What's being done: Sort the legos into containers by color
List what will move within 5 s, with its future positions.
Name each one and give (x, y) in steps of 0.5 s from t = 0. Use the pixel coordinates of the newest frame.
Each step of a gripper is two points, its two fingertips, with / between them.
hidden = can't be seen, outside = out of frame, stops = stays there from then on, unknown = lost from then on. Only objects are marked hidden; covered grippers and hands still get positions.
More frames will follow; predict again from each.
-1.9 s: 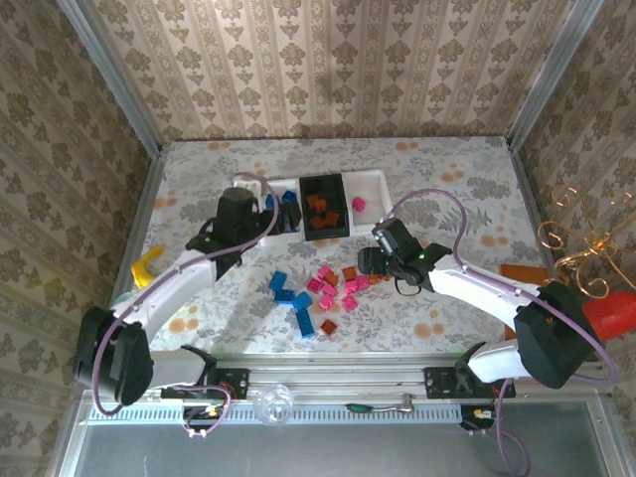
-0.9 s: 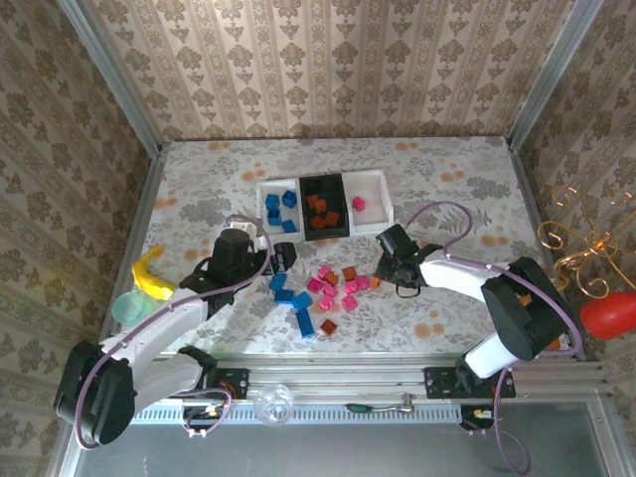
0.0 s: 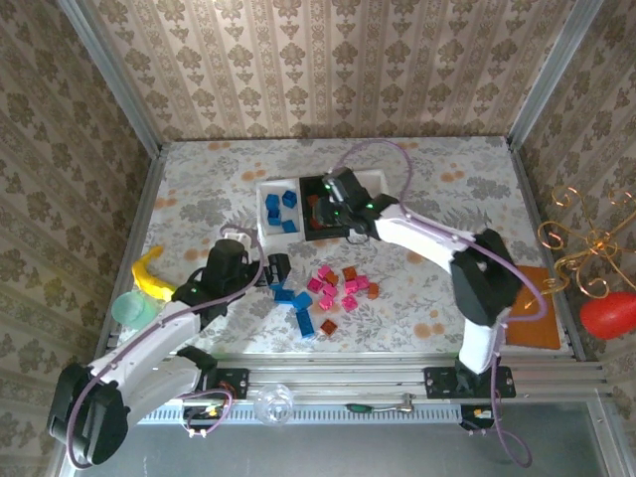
blue lego brick: (277, 280) hidden hidden hidden hidden hidden hidden hidden (282, 213) stops
robot's left gripper: (255, 262)/(285, 259) (247, 274)/(279, 271) (256, 289)/(282, 289) (264, 276)/(286, 279) (272, 275)/(281, 277) (265, 214)/(276, 214) (273, 201)/(290, 200) (273, 196)/(307, 196) (270, 239)/(302, 241) (260, 255)/(293, 256) (249, 272)/(281, 270)
robot's right gripper: (322, 210)/(332, 209) (303, 194)/(324, 192) (321, 216)/(343, 213) (331, 225)/(354, 223) (334, 228)/(357, 225) (339, 237)/(362, 235) (352, 251)/(375, 250) (356, 267)/(378, 266) (367, 290)/(386, 291) (373, 280)/(381, 280) (323, 211)/(330, 210)

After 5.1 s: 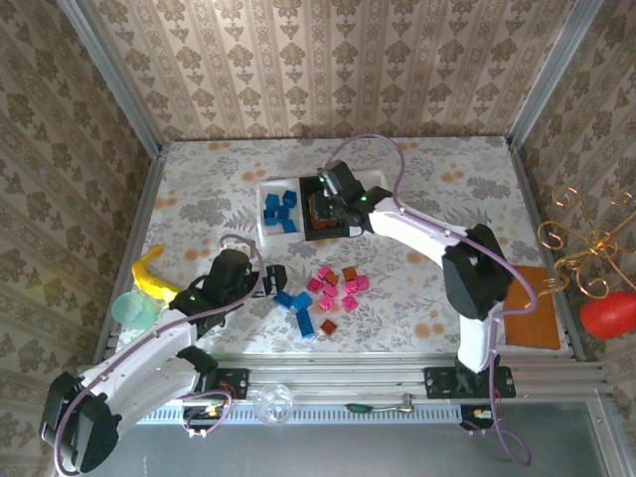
pink lego brick: (349, 303) hidden hidden hidden hidden hidden (358, 217) (361, 221) hidden (361, 221) hidden
robot's left gripper: (247, 273)/(280, 271) (245, 278)/(278, 275) (245, 278)/(277, 275) (248, 277)/(279, 273) (246, 277)/(278, 273) (247, 278)/(279, 274) (247, 276)/(278, 272) (251, 281)/(281, 278) (273, 290)/(302, 298) (294, 292)/(312, 304) (298, 294)/(310, 302)
robot's right gripper: (318, 205)/(325, 204) (310, 194)/(331, 193) (329, 252)/(351, 247) (341, 307)/(362, 298) (345, 301)/(354, 297) (354, 218)/(365, 217) (354, 199)/(369, 201) (346, 202)/(368, 203) (350, 231)/(373, 231) stops

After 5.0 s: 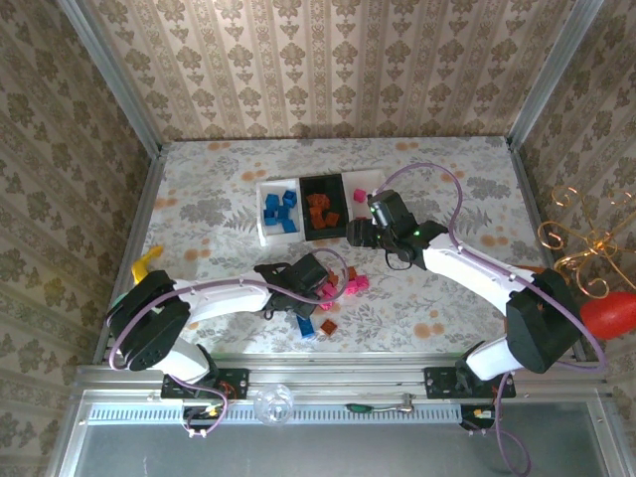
orange lego brick: (331, 278) (331, 278) (331, 278) (331, 278) hidden hidden hidden hidden hidden (319, 197) (319, 197)
robot's left gripper: (298, 294)/(310, 302) (285, 254)/(296, 257) (273, 202)/(284, 202) (269, 194)/(289, 192) (271, 214)/(303, 214) (260, 233)/(292, 232) (259, 237)/(291, 236) (258, 239)/(290, 238) (250, 259)/(282, 256) (251, 262)/(283, 259) (251, 269)/(283, 266)
robot's right gripper: (354, 230)/(377, 230) (354, 230)/(377, 230) (357, 237)/(380, 237) (351, 252)/(373, 250) (326, 274)/(343, 267) (325, 279)/(336, 273) (326, 280)/(337, 274) (329, 271)/(335, 268) (315, 205)/(322, 203) (306, 201)/(327, 198) (311, 267)/(333, 257)

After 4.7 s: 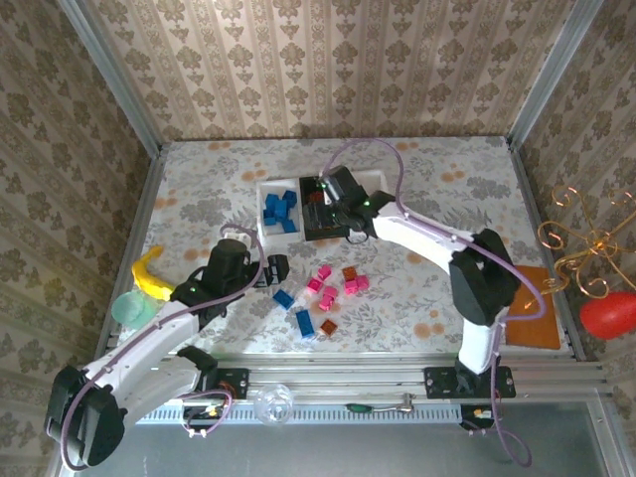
pink lego brick: (314, 285) (304, 297) (294, 309) stops
pink lego brick: (324, 271) hidden hidden hidden hidden (369, 200) hidden (371, 205) stops
robot's left gripper: (251, 263)/(283, 260) (251, 270)/(283, 267) (251, 270)/(283, 268) (251, 270)/(283, 268) (252, 272)/(284, 269) (253, 272)/(285, 270) (254, 273)/(285, 271) (257, 273)/(288, 271) stops
robot's right gripper: (310, 216)/(332, 211) (313, 275)/(333, 265) (321, 274)/(334, 268) (332, 254)/(341, 251) (357, 187)/(366, 187) (354, 188)/(376, 190) (343, 220)/(367, 217) (357, 284)/(381, 280) (358, 299)/(381, 294) (353, 285)/(371, 281) (359, 279)/(369, 277)

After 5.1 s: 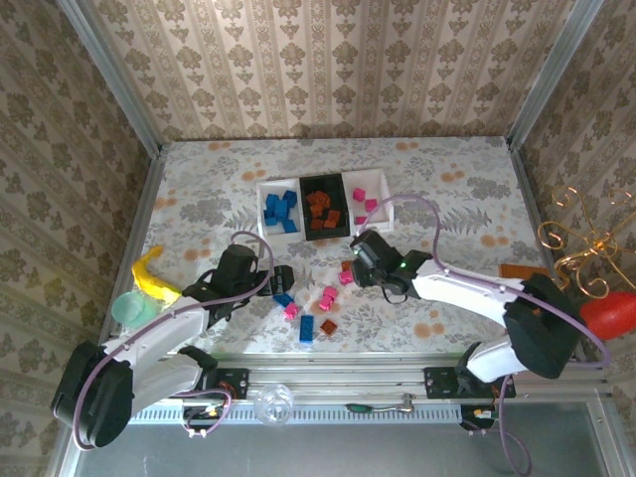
pink lego brick: (290, 311) (290, 311) (290, 311) hidden hidden hidden hidden hidden (374, 219) stops
robot's left gripper: (258, 275)/(289, 273) (258, 277)/(289, 275) (268, 280)/(298, 281) (285, 302)/(305, 309) (286, 307)/(300, 313) (291, 303)/(298, 307) (339, 219)/(346, 221) (364, 185)/(373, 187) (352, 186)/(377, 190) (304, 214)/(334, 219) (263, 253)/(294, 255)
robot's right gripper: (359, 269)/(369, 266) (358, 204)/(368, 204) (352, 198)/(373, 199) (356, 218)/(378, 218) (357, 218)/(380, 219) (358, 219)/(381, 220) (374, 241)/(397, 243) (374, 252)/(397, 254) (364, 258)/(387, 258) (343, 270)/(366, 267) (335, 275)/(356, 272)

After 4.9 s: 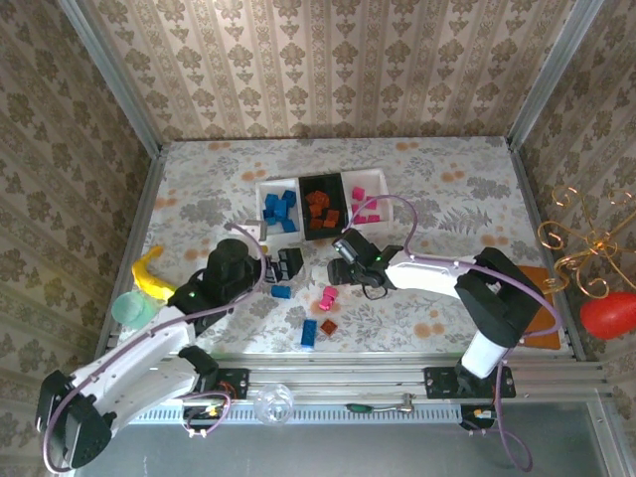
robot's left gripper: (268, 248)/(298, 250) (257, 265)/(288, 265) (258, 276)/(289, 276) (259, 278)/(290, 277) (260, 279)/(291, 278) (260, 283)/(290, 283) (281, 291)/(309, 299) (268, 287)/(296, 294) (277, 285)/(296, 290) (272, 249)/(289, 251) (273, 201)/(289, 200)
robot's right gripper: (335, 273)/(356, 270) (338, 278)/(350, 276) (340, 256)/(350, 254) (365, 190)/(375, 192) (355, 190)/(371, 192) (353, 190)/(376, 194) (349, 250)/(372, 248) (353, 260)/(376, 258) (355, 257)/(379, 255) (356, 257)/(379, 255) (359, 261)/(383, 259)

